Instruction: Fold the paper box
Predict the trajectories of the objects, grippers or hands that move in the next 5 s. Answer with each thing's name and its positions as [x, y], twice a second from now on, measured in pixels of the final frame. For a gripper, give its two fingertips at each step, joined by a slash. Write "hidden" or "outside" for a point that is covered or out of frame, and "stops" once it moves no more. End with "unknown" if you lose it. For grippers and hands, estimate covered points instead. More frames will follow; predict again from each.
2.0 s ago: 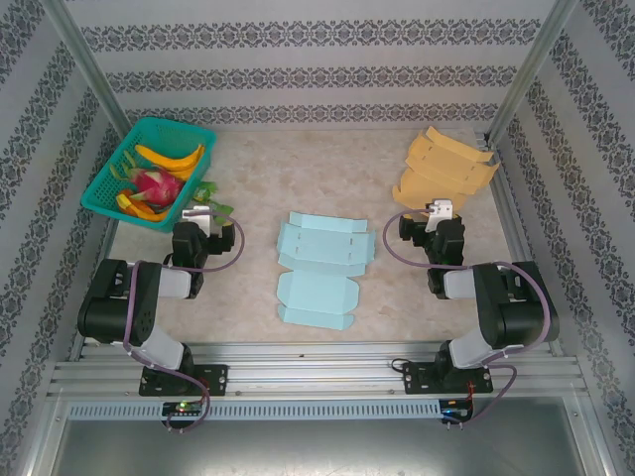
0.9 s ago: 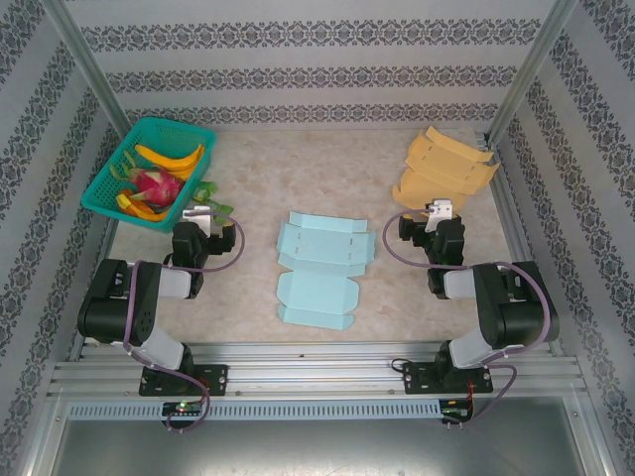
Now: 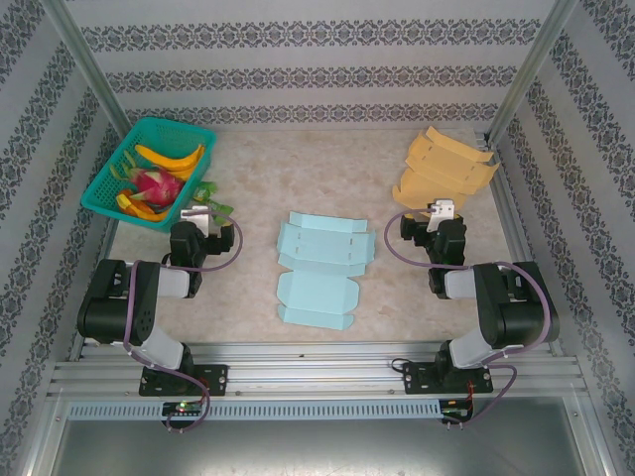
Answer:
light blue paper box: [323, 268] [323, 268] [323, 268] [323, 268] [324, 268] [324, 267] [325, 267] [325, 254] [325, 245] stops
robot's left gripper: [193, 223]/[226, 225] [196, 206]/[230, 209] [194, 203]/[228, 200] [227, 203]/[259, 204] [260, 231]/[293, 239] [267, 241]/[294, 247] [284, 240]/[285, 241] [283, 228]/[283, 229] stops
robot's right gripper: [410, 214]/[444, 215] [409, 213]/[443, 214] [408, 205]/[445, 206] [409, 206]/[447, 207] [407, 206]/[445, 206] [389, 209]/[426, 204] [370, 212]/[405, 201] [348, 197]/[380, 180] [326, 201]/[337, 168] [339, 204]/[339, 182] [349, 210]/[348, 196]

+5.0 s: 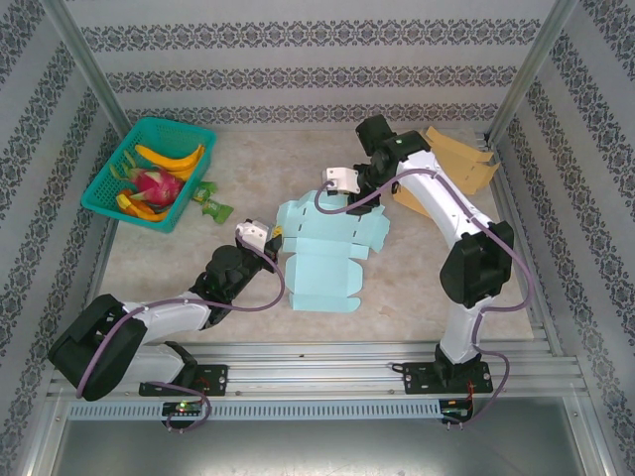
light blue paper box: [328, 247] [328, 247] [325, 250] [336, 246] [340, 249] [338, 254] [336, 259] [333, 257] [330, 253] stops
robot's left gripper: [280, 228]/[280, 228] [280, 229]/[280, 230] [274, 227]/[276, 228] [264, 214]/[276, 217] [297, 234]/[304, 235] [295, 229]/[299, 228] [297, 221]/[301, 221] [305, 226]/[310, 225] [282, 240]/[286, 239] [296, 240]/[300, 239] [307, 238]/[311, 238]
robot's right gripper: [348, 209]/[348, 196] [352, 208]/[352, 201] [351, 207]/[351, 207] [357, 205]/[357, 205] [359, 210]/[359, 210] [360, 219]/[360, 219] [355, 219]/[355, 219] [350, 217]/[350, 217] stops

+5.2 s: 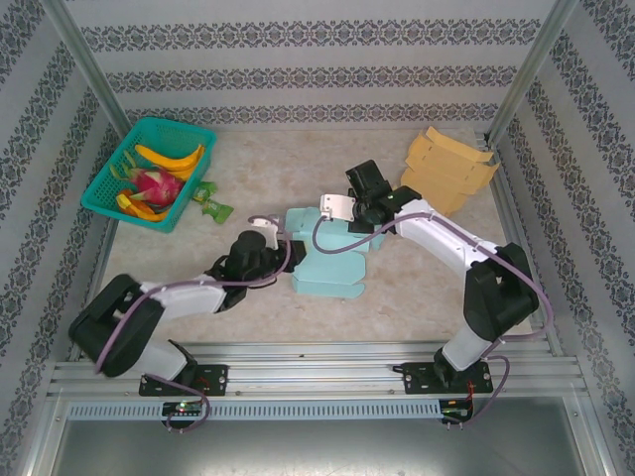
light blue paper box: [331, 251] [326, 260] [326, 261] [325, 262] [319, 258] [313, 252] stops
robot's left gripper: [302, 244]/[306, 244] [253, 249]/[259, 249] [256, 255]/[264, 256] [267, 260]/[275, 262] [265, 253]/[274, 255] [252, 249]/[261, 250] [250, 253]/[258, 254] [259, 253]/[267, 254] [265, 249]/[273, 250] [258, 244]/[267, 245] [249, 253]/[261, 255]
robot's right gripper: [350, 213]/[350, 213] [341, 216]/[341, 216] [331, 217]/[331, 217] [330, 218]/[330, 218] [318, 212]/[318, 212] [311, 213]/[311, 213] stops

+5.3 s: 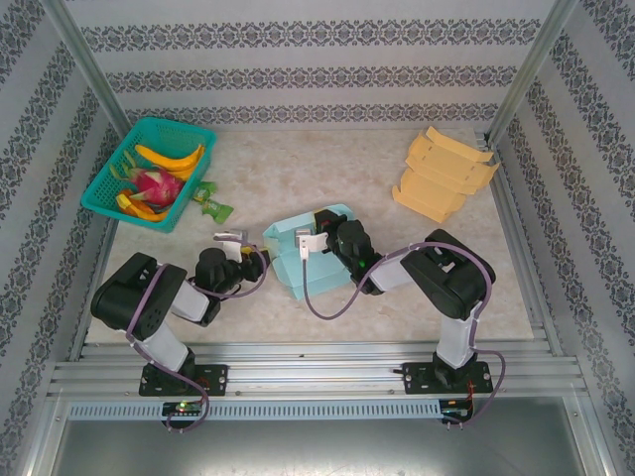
robot's left gripper: [255, 247]/[268, 249] [271, 245]/[280, 248] [277, 242]/[288, 246] [280, 237]/[292, 242] [281, 234]/[295, 238] [276, 231]/[286, 233] [275, 228]/[277, 228] [272, 226]/[280, 226] [261, 227]/[274, 228] [265, 223]/[272, 224] [265, 221]/[266, 221]

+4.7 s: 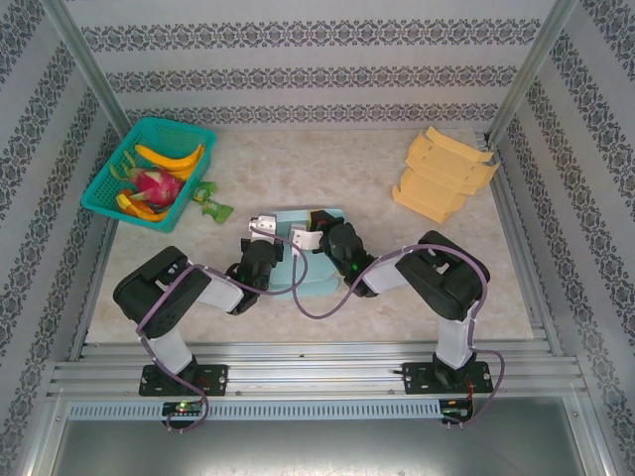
robot's left gripper: [265, 224]/[267, 224] [261, 221]/[270, 221] [253, 218]/[275, 220] [242, 231]/[262, 234] [263, 232]/[277, 237] [268, 229]/[277, 232] [267, 226]/[269, 227] [258, 229]/[272, 229] [269, 226]/[271, 226] [259, 227]/[274, 226] [257, 227]/[274, 226]

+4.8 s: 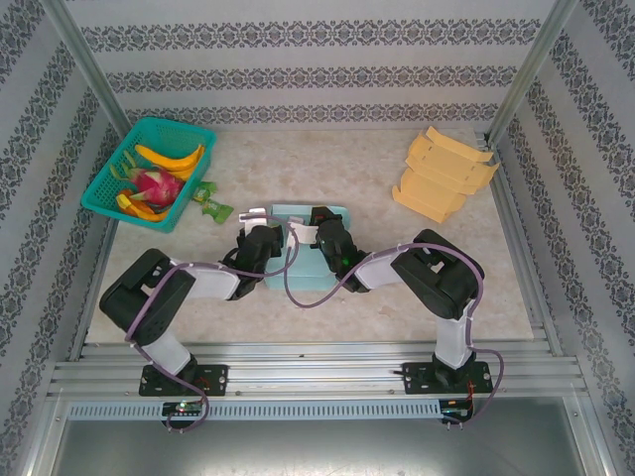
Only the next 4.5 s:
robot's left gripper: [256, 228]/[274, 227] [258, 226]/[275, 227] [272, 226]/[274, 226] [272, 225]/[273, 225] [269, 226]/[270, 226] [266, 233]/[267, 233] [268, 232]/[269, 232] [271, 233]/[272, 233] stops
robot's right gripper: [316, 208]/[316, 208] [316, 208]/[316, 208] [316, 210]/[316, 208] [316, 226]/[321, 208] [332, 225]/[352, 208] [318, 219]/[342, 214] [304, 215]/[326, 214] [305, 209]/[324, 211] [305, 212]/[318, 216] [325, 226]/[342, 228]

